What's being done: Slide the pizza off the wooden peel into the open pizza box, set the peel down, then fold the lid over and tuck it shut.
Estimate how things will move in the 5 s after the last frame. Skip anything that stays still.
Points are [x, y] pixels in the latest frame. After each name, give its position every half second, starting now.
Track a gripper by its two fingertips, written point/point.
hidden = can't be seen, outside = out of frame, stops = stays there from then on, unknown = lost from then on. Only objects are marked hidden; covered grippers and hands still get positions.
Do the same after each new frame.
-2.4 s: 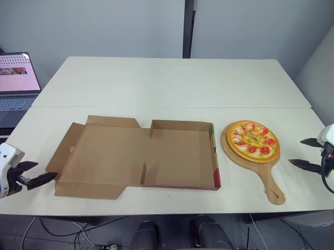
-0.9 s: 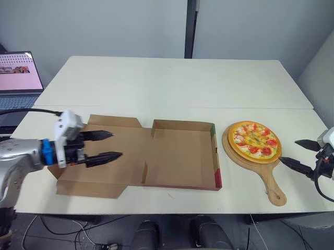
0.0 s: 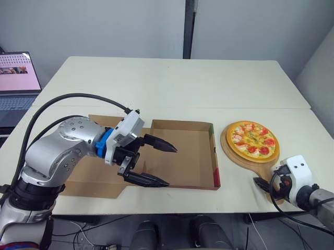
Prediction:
toy pizza: [254, 141] [250, 126] [247, 111] [225, 114] [205, 121] [207, 121] [206, 119] [175, 159] stops
wooden pizza peel: [254, 153] [251, 138] [248, 124] [230, 125] [212, 130] [214, 129] [214, 126] [218, 115] [244, 126] [260, 137] [261, 148]
left gripper: [177, 151]/[170, 185] [164, 140]/[160, 171] [150, 130]/[151, 156] [139, 129]/[142, 153] [136, 132]/[139, 157] [137, 130]/[140, 155] [139, 130]/[142, 155] [139, 130]/[143, 155] [162, 124]/[165, 150] [180, 124]/[182, 152] [190, 133]/[189, 164]
right gripper: [270, 174]/[253, 178] [272, 157]/[258, 163] [274, 141]/[263, 147] [261, 136]/[253, 146] [246, 133]/[242, 144] [248, 130]/[244, 142] [248, 127]/[244, 139] [252, 118]/[247, 130] [272, 141]/[263, 148] [284, 159]/[273, 163] [283, 172]/[274, 173]

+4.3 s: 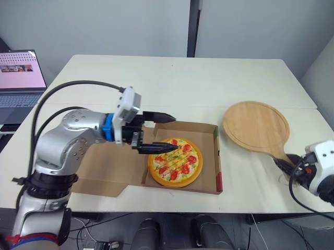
wooden pizza peel: [259, 133] [260, 144] [261, 150] [260, 149] [261, 150] stops
cardboard pizza box: [137, 157] [137, 157] [137, 157] [137, 157] [138, 156] [140, 155] [140, 154] [138, 153] [136, 152] [134, 147] [142, 136]
left gripper: [176, 120]/[179, 147] [186, 129]/[186, 159] [179, 134]/[180, 162] [140, 138]/[148, 154] [85, 159]/[87, 168] [75, 170]/[74, 184] [77, 169]/[77, 184] [78, 168]/[78, 175] [74, 171]/[75, 175] [71, 165]/[72, 169] [84, 140]/[84, 143]
right gripper: [284, 154]/[273, 159] [283, 167]/[274, 169] [278, 154]/[266, 161] [254, 121]/[240, 140] [214, 118]/[209, 143] [207, 119]/[203, 144] [205, 119]/[202, 144] [205, 118]/[201, 144] [205, 117]/[201, 143] [211, 111]/[206, 129] [217, 120]/[213, 130]

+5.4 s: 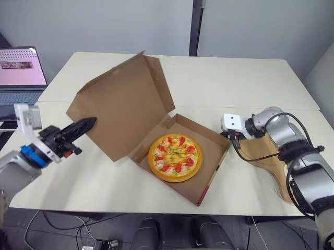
toy pizza: [175, 157] [162, 154] [158, 151] [158, 151] [168, 149] [178, 148] [180, 148] [182, 147] [184, 145] [186, 144] [189, 141]
cardboard pizza box: [151, 127] [163, 128] [161, 122] [161, 121] [173, 121] [184, 120] [186, 121] [189, 120] [192, 118] [195, 116] [199, 114]
left gripper: [97, 117]/[96, 120] [116, 97]/[115, 99] [117, 85]/[116, 87] [118, 82]/[117, 84] [134, 81]/[133, 83] [145, 81]/[144, 83] [141, 78]/[140, 80] [146, 77]/[145, 79] [152, 76]/[151, 78] [159, 74]/[158, 76] [165, 73]/[164, 75]
right gripper: [222, 131]/[219, 134] [218, 158]/[215, 160] [213, 102]/[205, 113] [208, 83]/[200, 89] [214, 80]/[211, 81] [225, 79]/[223, 80] [226, 79]/[224, 81] [228, 79]/[226, 80] [230, 77]/[228, 79] [233, 76]/[231, 77] [238, 76]/[236, 78]

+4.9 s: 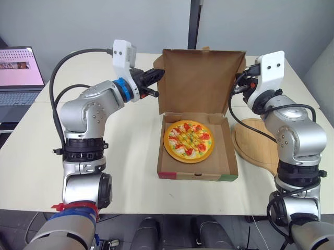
toy pizza: [189, 141] [189, 141] [191, 144] [194, 146] [196, 148] [196, 148] [198, 148] [196, 148] [189, 146] [181, 143] [181, 143]
cardboard pizza box: [198, 113] [200, 120] [204, 125] [207, 130] [210, 135] [209, 134] [210, 126] [209, 122] [200, 121] [192, 122] [192, 121]
left gripper: [165, 70]/[164, 72] [166, 84]/[165, 86] [169, 90]/[168, 92] [172, 95]/[171, 98] [174, 101]/[173, 104] [173, 99]/[172, 102] [172, 89]/[172, 92] [169, 85]/[168, 87] [164, 81]/[163, 83] [161, 79]/[160, 81] [161, 78]/[160, 81]
right gripper: [238, 73]/[236, 75] [240, 86]/[238, 88] [243, 92]/[241, 94] [245, 98]/[243, 99] [246, 102]/[244, 104] [245, 102]/[243, 103] [259, 96]/[236, 102] [252, 147]/[245, 152] [236, 164]/[234, 167] [227, 150]/[222, 154] [244, 101]/[229, 108]

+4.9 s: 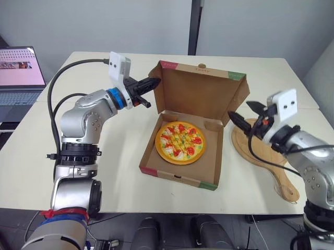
toy pizza: [181, 143] [181, 143] [179, 142] [177, 142] [176, 143] [175, 143] [174, 144] [174, 144] [174, 144] [174, 144] hidden
cardboard pizza box: [192, 122] [192, 120] [189, 118] [186, 119] [183, 130] [180, 140] [178, 149] stops
left gripper: [161, 79]/[160, 81] [161, 76]/[160, 78] [157, 75]/[156, 77] [154, 77]/[153, 80] [149, 93]/[148, 96] [144, 108]/[143, 111] [140, 122]/[140, 125] [141, 126]/[141, 129] [132, 132]/[134, 136] [123, 136]/[131, 141] [160, 133]/[162, 137]
right gripper: [246, 102]/[228, 111] [238, 95]/[235, 96] [234, 90]/[232, 91] [230, 95]/[228, 96] [223, 112]/[221, 114] [217, 129]/[215, 131] [213, 140]/[211, 143] [220, 128]/[219, 130] [216, 127]/[215, 130] [215, 138]/[214, 140] [230, 146]/[229, 148]

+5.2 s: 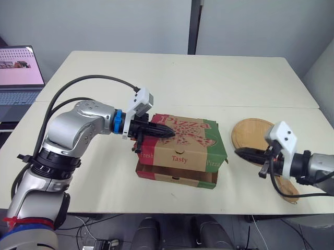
left gripper: [175, 132]/[175, 135] [175, 135]/[175, 137] [173, 142]/[173, 144] [174, 143]/[174, 145] [174, 145]/[174, 147] [175, 147]/[175, 149] [175, 146]/[175, 149] [175, 147]/[175, 149] [174, 149]/[174, 151] [174, 150]/[174, 152] [172, 150]/[172, 152]
right gripper: [235, 149]/[234, 152] [218, 155]/[217, 158] [225, 170]/[224, 172] [222, 153]/[214, 171] [211, 152]/[202, 173] [224, 155]/[216, 171] [227, 163]/[223, 170] [223, 171]/[222, 173] [218, 159]/[213, 170] [205, 155]/[198, 173] [224, 152]/[215, 169]

